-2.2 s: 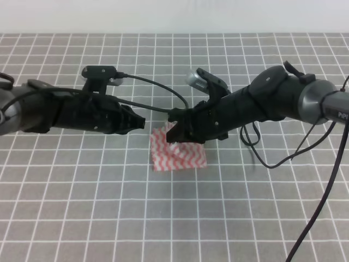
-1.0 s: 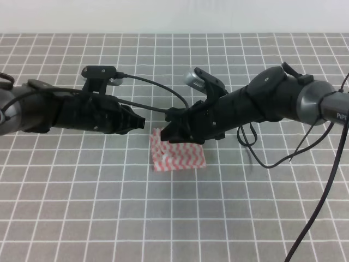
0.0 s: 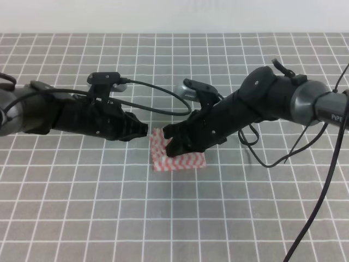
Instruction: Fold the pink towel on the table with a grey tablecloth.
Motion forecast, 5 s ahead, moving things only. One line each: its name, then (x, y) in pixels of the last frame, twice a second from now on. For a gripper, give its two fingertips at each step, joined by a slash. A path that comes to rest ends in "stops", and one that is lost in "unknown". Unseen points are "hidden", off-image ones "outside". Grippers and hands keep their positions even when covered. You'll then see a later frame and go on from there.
left gripper: (146, 134)/(147, 126) (146, 134)/(147, 126) (145, 133)/(146, 125) (148, 124)/(149, 116) (149, 123)/(150, 116) (156, 128)/(157, 121) (170, 147)/(172, 140) (166, 154)/(169, 146) (164, 160)/(167, 151) (164, 160)/(167, 151) (162, 151)/(166, 143)
right gripper: (167, 153)/(164, 132) (162, 160)/(159, 138) (156, 162)/(152, 140) (171, 153)/(169, 130) (165, 168)/(162, 143) (176, 155)/(173, 131) (189, 162)/(184, 137) (194, 143)/(191, 119) (195, 127)/(193, 104) (193, 117)/(192, 96) (194, 113)/(194, 91)

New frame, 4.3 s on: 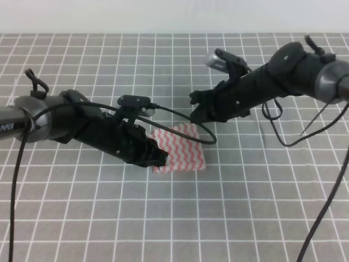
left gripper: (164, 164)/(167, 154) (163, 154)/(166, 146) (161, 139)/(164, 131) (120, 130)/(115, 106) (57, 195)/(52, 131) outside outside outside outside outside outside
right gripper: (192, 119)/(191, 98) (193, 115)/(193, 93) (198, 110)/(197, 87) (230, 92)/(233, 73) (289, 106)/(292, 93) outside outside outside outside outside outside

